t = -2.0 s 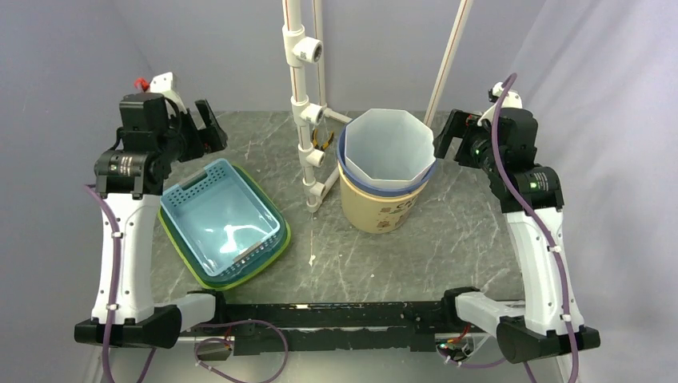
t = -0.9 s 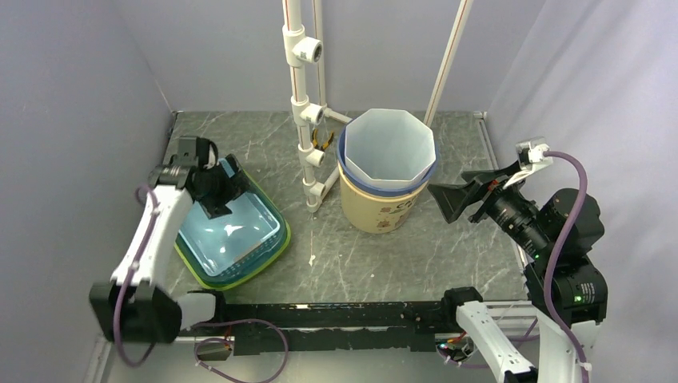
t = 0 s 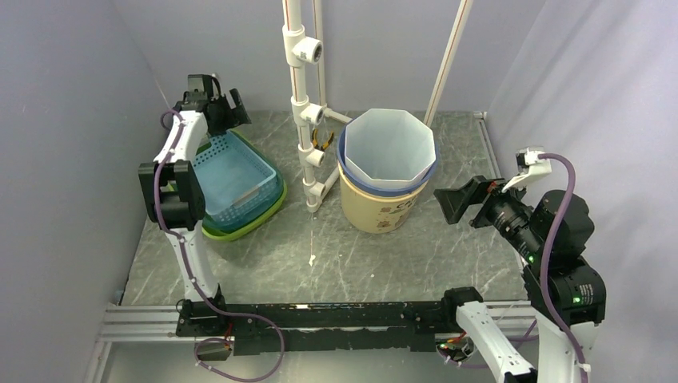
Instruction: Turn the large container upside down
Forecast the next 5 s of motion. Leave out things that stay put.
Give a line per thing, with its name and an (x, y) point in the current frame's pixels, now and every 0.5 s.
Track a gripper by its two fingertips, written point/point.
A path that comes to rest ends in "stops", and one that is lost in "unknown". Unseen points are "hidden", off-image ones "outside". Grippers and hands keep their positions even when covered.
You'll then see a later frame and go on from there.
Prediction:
white octagonal container: (386, 162) (386, 162) (386, 162) (386, 162) (386, 162) (383, 160) (381, 159) (388, 153) (398, 165) (400, 158) (407, 140)
robot's left gripper: (226, 132)/(250, 122) (216, 147)/(241, 135) (232, 182)/(253, 168) (238, 197)/(259, 185) (244, 196)/(262, 183) (242, 191)/(259, 177) (247, 184)/(263, 177) (270, 190)/(290, 194) (280, 191)/(303, 195) (290, 183)/(310, 187) (290, 184)/(310, 188)
robot's right gripper: (436, 188)/(470, 185) (433, 179)/(466, 185) (421, 170)/(437, 174) (431, 153)/(444, 157) (427, 150)/(436, 152) (420, 151)/(426, 151) (425, 151)/(426, 151) (436, 145)/(436, 145) (452, 165)/(453, 165) (454, 152)/(454, 153) (468, 142)/(469, 142)

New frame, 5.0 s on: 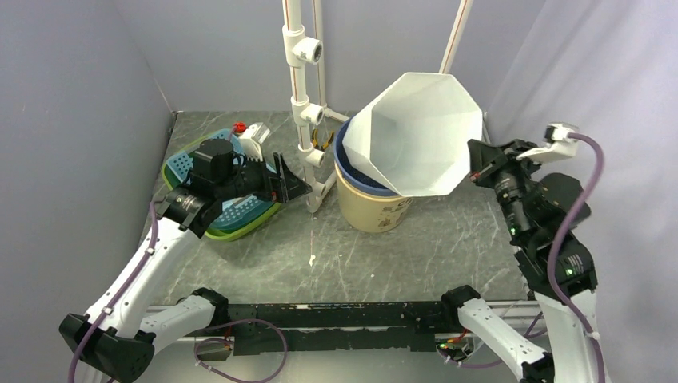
white octagonal container: (408, 139) (424, 147) (411, 174) (382, 225) (377, 262) (389, 248) (384, 250) (373, 252) (365, 252) (357, 252) (369, 231)
robot's left gripper: (290, 184)/(311, 188) (289, 187)/(309, 190) (277, 187)/(300, 188) (253, 204)/(280, 201) (237, 220)/(265, 216) (263, 224)/(286, 223) (280, 208)/(302, 209) (321, 228)/(344, 239) (317, 231)/(323, 234) (309, 238)/(309, 238) (329, 215)/(329, 215)
robot's right gripper: (472, 140)/(473, 140) (496, 151)/(496, 151) (491, 167)/(491, 167) (457, 198)/(457, 198) (423, 227)/(424, 227) (435, 222)/(436, 221) (432, 220)/(432, 220) (414, 219)/(415, 219) (408, 221)/(408, 221) (400, 222)/(402, 222) (414, 201)/(416, 201)

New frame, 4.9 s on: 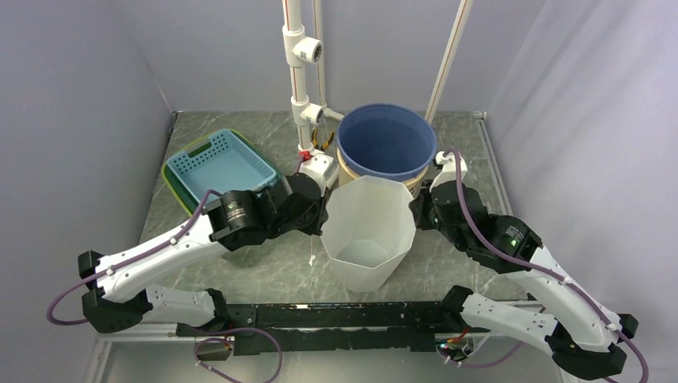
white octagonal container: (368, 233) (378, 221) (374, 237) (365, 235) (358, 233) (358, 236) (357, 242) (353, 251) stops
robot's left gripper: (327, 217)/(327, 217) (340, 199)/(340, 199) (332, 210)/(332, 210) (315, 223)/(315, 223) (299, 242)/(299, 242) (301, 255)/(301, 255) (299, 266)/(301, 266) (285, 274)/(298, 272) (271, 271)/(296, 267) (245, 266)/(274, 259) (240, 257)/(270, 252)
robot's right gripper: (412, 203)/(414, 203) (424, 189)/(425, 189) (398, 202)/(411, 200) (386, 211)/(409, 204) (384, 217)/(407, 206) (373, 237)/(393, 221) (367, 233)/(388, 222) (369, 245)/(390, 231) (368, 252)/(383, 232) (387, 224)/(416, 217) (402, 213)/(435, 217)

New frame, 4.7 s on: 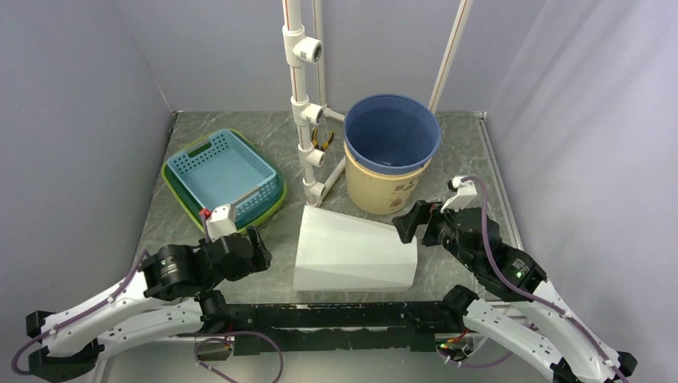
white octagonal container: (353, 252) (353, 252) (353, 252) (353, 252) (353, 252) (353, 252) (355, 257) (359, 258) (359, 257) (360, 252) (366, 244)
robot's left gripper: (239, 262)/(270, 255) (240, 242)/(270, 240) (244, 234)/(274, 236) (256, 227)/(287, 233) (260, 225)/(291, 230) (276, 219)/(307, 225) (302, 234)/(308, 236) (301, 236)/(311, 237) (298, 237)/(317, 239) (310, 240)/(322, 243) (312, 250)/(321, 252)
robot's right gripper: (394, 218)/(424, 216) (406, 220)/(438, 227) (409, 221)/(438, 229) (400, 234)/(430, 241) (391, 227)/(422, 233) (384, 219)/(414, 226) (387, 231)/(412, 244) (410, 231)/(438, 248) (406, 255)/(425, 272) (408, 249)/(423, 262) (413, 236)/(429, 247)

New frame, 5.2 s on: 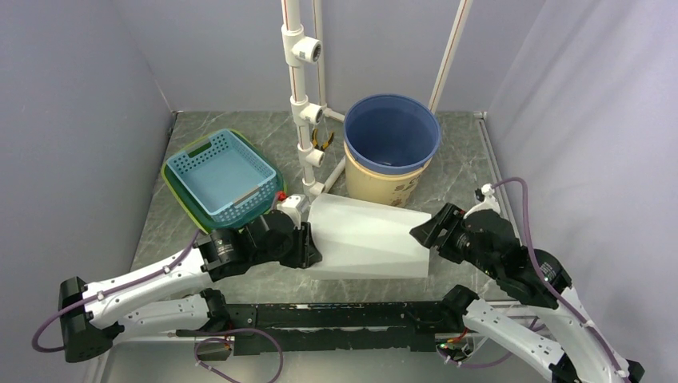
white octagonal container: (367, 239) (375, 230) (372, 224) (360, 219) (351, 219) (346, 221) (342, 222) (342, 222) (342, 222) (348, 223) (356, 225)
robot's left gripper: (312, 255)/(321, 257) (323, 263)/(332, 264) (320, 274)/(330, 274) (322, 271)/(331, 271) (320, 267)/(330, 268) (305, 260)/(316, 263) (261, 222)/(293, 229) (231, 187)/(264, 188) (208, 192)/(243, 190) (211, 196)/(245, 195) (211, 197)/(244, 197)
robot's right gripper: (411, 230)/(429, 240) (401, 207)/(419, 211) (379, 206)/(397, 209) (362, 213)/(379, 215) (346, 222)/(364, 216) (343, 220)/(364, 212) (348, 206)/(376, 195) (339, 197)/(370, 186) (319, 195)/(354, 179) (316, 201)/(351, 188) (337, 215)/(373, 207)

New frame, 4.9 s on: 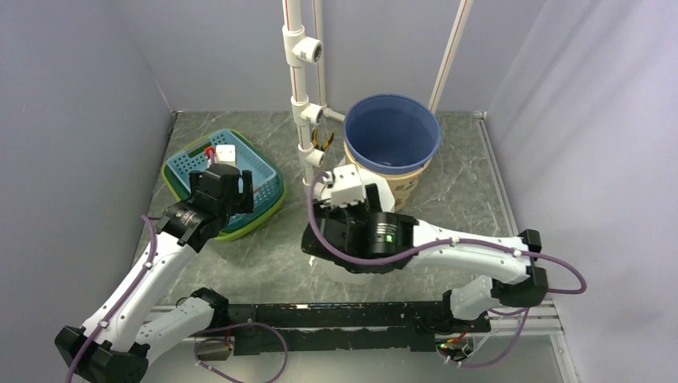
white octagonal container: (353, 224) (372, 226) (372, 228) (373, 229) (388, 229) (422, 227) (426, 226) (437, 215) (449, 202) (462, 189) (466, 169)
robot's right gripper: (329, 214)/(365, 204) (374, 209)/(411, 210) (378, 218)/(414, 215) (320, 218)/(356, 201) (359, 206)/(396, 193) (403, 197)/(441, 189) (396, 202)/(434, 203) (397, 227)/(434, 230) (427, 205)/(463, 217) (449, 191)/(480, 209) (451, 157)/(480, 172)

